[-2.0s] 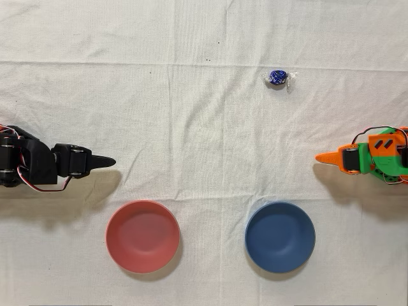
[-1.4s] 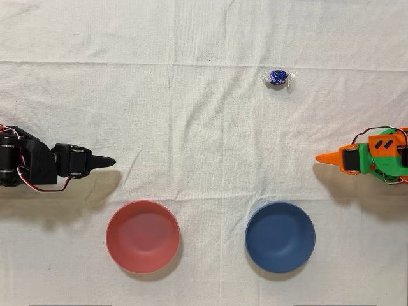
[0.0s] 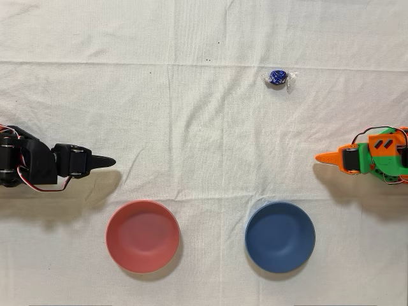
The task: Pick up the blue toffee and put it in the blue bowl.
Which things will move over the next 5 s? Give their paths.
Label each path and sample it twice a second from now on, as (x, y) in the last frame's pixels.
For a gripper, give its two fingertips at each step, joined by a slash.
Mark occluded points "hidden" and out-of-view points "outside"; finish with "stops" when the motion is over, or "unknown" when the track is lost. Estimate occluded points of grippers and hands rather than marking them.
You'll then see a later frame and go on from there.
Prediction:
gripper: (315, 158)/(315, 158) (316, 155)/(316, 155) (320, 152)/(320, 152) (318, 129)/(318, 129) (318, 94)/(318, 94) (310, 76)/(310, 76) (292, 81)/(292, 81) (290, 80)/(272, 63) (291, 80)/(273, 63) (290, 80)/(274, 65) (284, 84)/(269, 71)

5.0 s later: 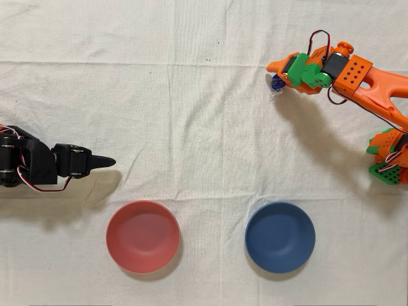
blue wrapped toffee: (278, 82) (277, 82) (277, 83) (280, 109) (283, 159) (285, 206) (282, 235) (273, 248) stops
gripper: (284, 84)/(269, 71) (280, 90)/(267, 80) (277, 90)/(270, 85) (283, 116)/(275, 113) (285, 165)/(278, 166) (287, 213)/(280, 218) (286, 239)/(280, 244) (280, 240)/(265, 253) (282, 231)/(261, 251) (289, 211)/(287, 212) (300, 164)/(300, 164)

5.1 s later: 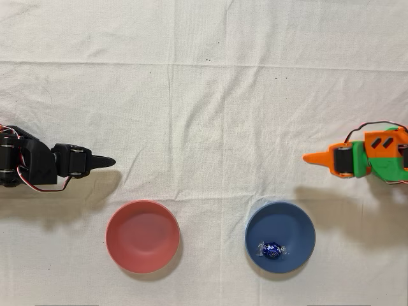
gripper: (304, 159)/(304, 159) (314, 154)/(314, 154) (311, 155)/(311, 155) (316, 155)/(316, 155) stops

